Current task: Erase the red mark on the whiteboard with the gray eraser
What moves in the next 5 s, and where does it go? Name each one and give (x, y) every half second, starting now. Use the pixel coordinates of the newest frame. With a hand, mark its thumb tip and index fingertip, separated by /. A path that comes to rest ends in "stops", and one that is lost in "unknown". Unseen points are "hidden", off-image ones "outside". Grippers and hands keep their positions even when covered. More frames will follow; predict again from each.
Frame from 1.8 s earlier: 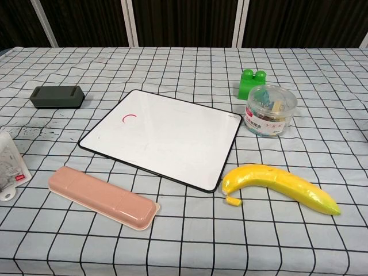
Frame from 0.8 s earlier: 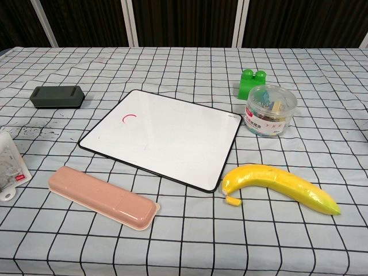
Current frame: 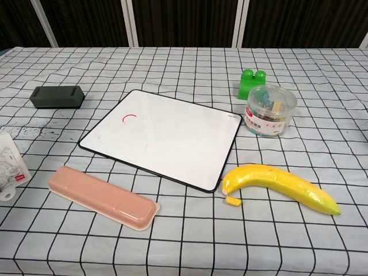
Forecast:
gray eraser: (57, 97) (57, 97) (57, 97) (57, 97) (57, 97) (57, 97) (57, 97) (56, 96) (56, 93) (73, 78) (104, 69)
left robot hand: outside outside (30, 87)/(60, 39) (40, 99)/(65, 60) (47, 102)/(65, 78) (49, 104)/(66, 82) (52, 105)/(67, 86) (51, 103)/(65, 86) (51, 99)/(65, 82) (64, 84)/(82, 66) (94, 75)/(115, 56)

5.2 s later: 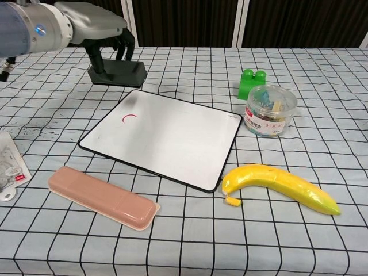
gray eraser: (117, 73) (130, 93) (136, 104) (135, 107) (129, 112) (121, 116) (128, 109) (132, 101) (115, 91) (64, 85) (56, 100)
left robot hand: (108, 78)/(128, 60) (122, 97)/(140, 81) (129, 108)/(146, 93) (128, 112)/(145, 96) (121, 116)/(139, 101) (112, 120)/(132, 105) (120, 114)/(138, 100) (126, 106)/(142, 92) (107, 95)/(125, 81) (55, 90)/(75, 75) (46, 106)/(67, 90)

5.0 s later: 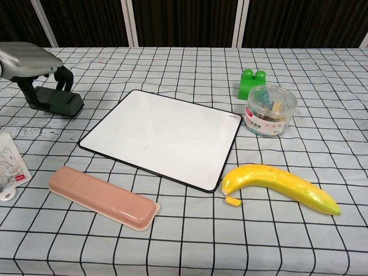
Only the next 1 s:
left robot hand: (46, 107)/(66, 91) (51, 112)/(78, 91) (39, 94)/(76, 57)

